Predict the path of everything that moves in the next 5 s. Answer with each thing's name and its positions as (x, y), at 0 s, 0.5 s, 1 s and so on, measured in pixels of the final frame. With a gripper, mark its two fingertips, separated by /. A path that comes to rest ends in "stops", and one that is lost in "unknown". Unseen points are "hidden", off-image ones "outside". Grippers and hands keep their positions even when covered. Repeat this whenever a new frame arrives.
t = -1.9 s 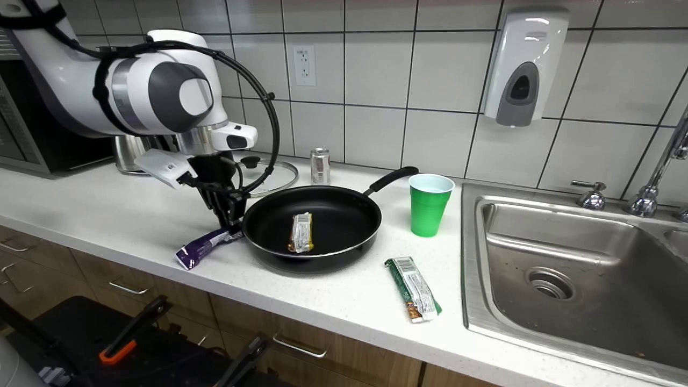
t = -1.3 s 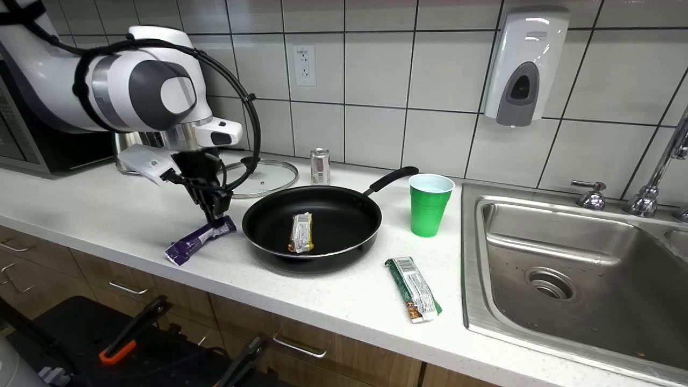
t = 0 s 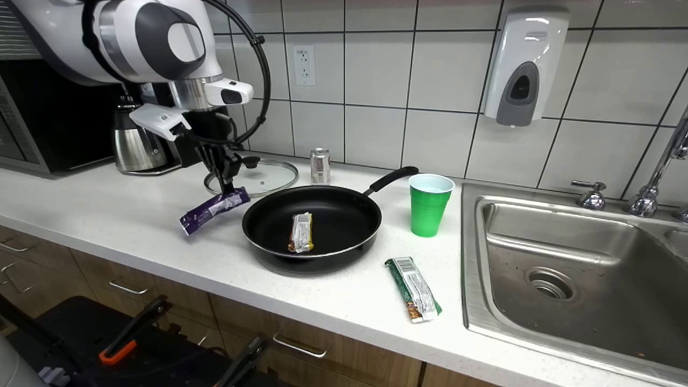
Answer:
purple snack bar: (215, 210) (228, 201) (258, 191) (291, 190) (312, 202) (320, 215) (326, 228) (332, 241) stops
gripper: (229, 191)/(228, 191) (242, 183)/(242, 183) (272, 168)/(271, 168) (307, 170)/(307, 170) (330, 183)/(329, 183) (339, 193)/(333, 190) (340, 191)/(316, 181) (326, 189)/(288, 180) (327, 200)/(283, 194) stops

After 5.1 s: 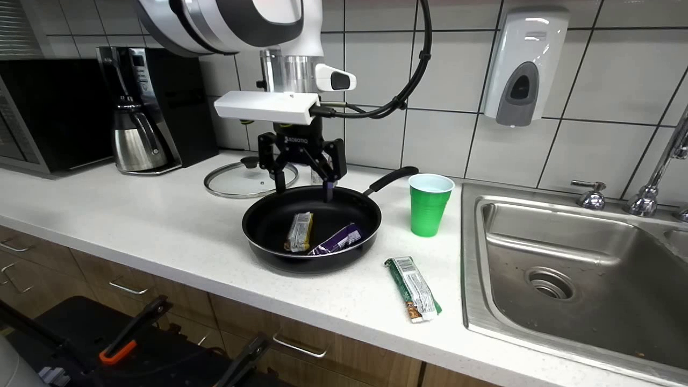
gripper: (327, 200)/(283, 194) (350, 201)/(302, 202) (392, 209)/(339, 212) (411, 217)/(355, 219) (418, 226)/(363, 228) (432, 247)/(377, 250) (442, 262)/(387, 265) (439, 277)/(386, 277) (442, 292)/(388, 290) (448, 286)/(394, 285) (441, 289)/(400, 288)

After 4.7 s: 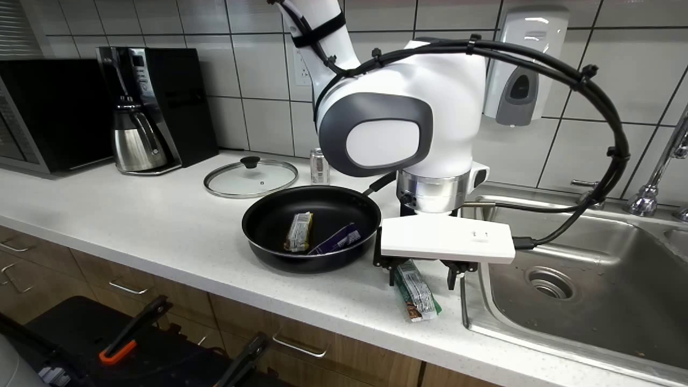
green and white snack bar: (413, 288) (423, 287) (432, 281) (439, 247) (416, 212) (382, 193) (352, 185) (333, 195) (325, 214) (324, 229) (324, 229)
gripper: (448, 286)/(394, 285) (434, 291)/(407, 290) (443, 289)/(420, 288) (457, 254)/(433, 254) (429, 217)/(407, 217) (393, 197)/(373, 197) (362, 191)/(345, 190) (343, 203)/(326, 201) (335, 215)/(318, 212) (346, 208)/(310, 203) (346, 205)/(305, 202)

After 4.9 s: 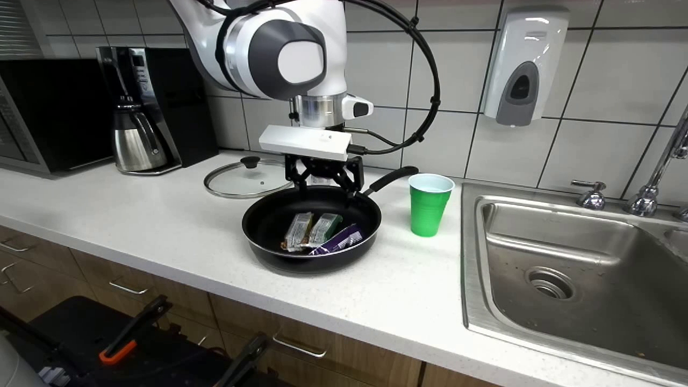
gripper: (346, 206)/(305, 201) (340, 192)/(299, 193) (319, 170)/(279, 172) (284, 159)/(244, 164) (275, 155)/(235, 161) (275, 155)/(235, 161) (275, 155)/(235, 161) (275, 155)/(235, 161) (275, 155)/(235, 161) (275, 155)/(235, 161) (280, 151)/(242, 156)

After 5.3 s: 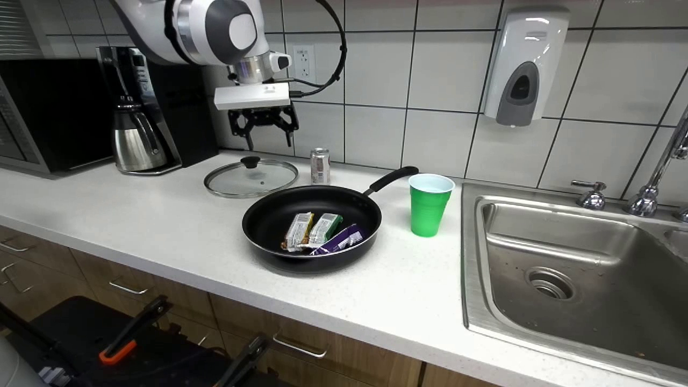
gripper: (288, 145)/(253, 149) (291, 140)/(261, 144) (289, 142)/(260, 145) (289, 142)/(260, 145) (289, 145)/(259, 148) (279, 144)/(249, 147) (272, 147)/(242, 150) (268, 154)/(238, 157) (267, 160)/(238, 162) (260, 159)/(244, 160) (260, 157)/(245, 159)

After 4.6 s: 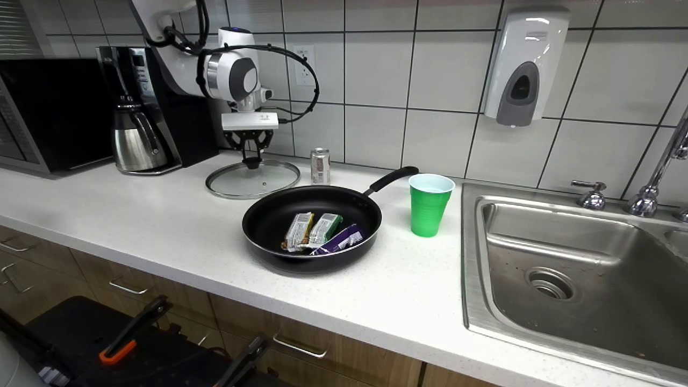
glass lid with black knob: (253, 178) (253, 178) (253, 178) (253, 178) (253, 178) (253, 178) (252, 175) (247, 167) stops
gripper: (259, 158)/(246, 160) (262, 156)/(243, 159) (267, 153)/(239, 157) (270, 158)/(241, 162) (269, 162)/(240, 165) (264, 165)/(244, 167) (262, 163)/(243, 166) (257, 151)/(238, 154) (253, 149)/(233, 152) stops

